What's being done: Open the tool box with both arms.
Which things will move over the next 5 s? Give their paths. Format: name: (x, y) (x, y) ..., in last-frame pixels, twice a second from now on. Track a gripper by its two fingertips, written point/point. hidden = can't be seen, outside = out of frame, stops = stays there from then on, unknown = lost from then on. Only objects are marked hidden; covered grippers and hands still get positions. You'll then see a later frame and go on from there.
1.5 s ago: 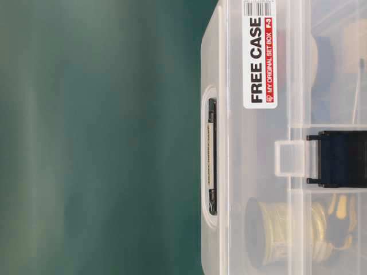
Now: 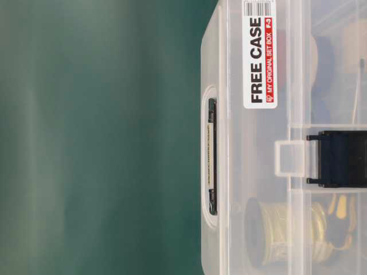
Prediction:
translucent plastic toolbox lid: (250, 144) (250, 144) (246, 144) (225, 144) (204, 144) (186, 146) (180, 146) (181, 147) (183, 148) (188, 148) (199, 148)
left gripper: outside outside outside outside outside outside (162, 268)/(157, 268) (163, 266)/(158, 266) (167, 262)/(160, 262) (171, 262)/(165, 261) (177, 271)/(173, 269)
right gripper: outside outside (215, 2)/(212, 2) (196, 2)/(192, 2) (178, 2)/(173, 2) (170, 9)/(163, 9) (163, 20)/(156, 20) (161, 30)/(155, 30) (165, 35)/(159, 36) (170, 34)/(165, 35) (181, 22)/(176, 25)

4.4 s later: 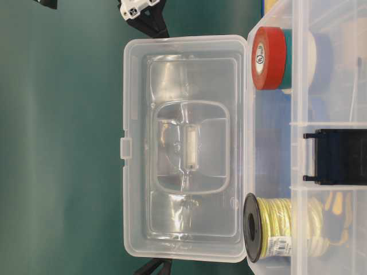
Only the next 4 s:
translucent plastic toolbox lid: (185, 148) (196, 148) (199, 148) stops
left gripper: (169, 260)/(162, 258) (175, 268)/(170, 267) outside outside outside outside outside outside outside
right gripper: (167, 38)/(161, 38) (178, 25)/(173, 28) (183, 21)/(178, 25) (191, 18)/(185, 23) (204, 12)/(198, 17) outside outside outside outside

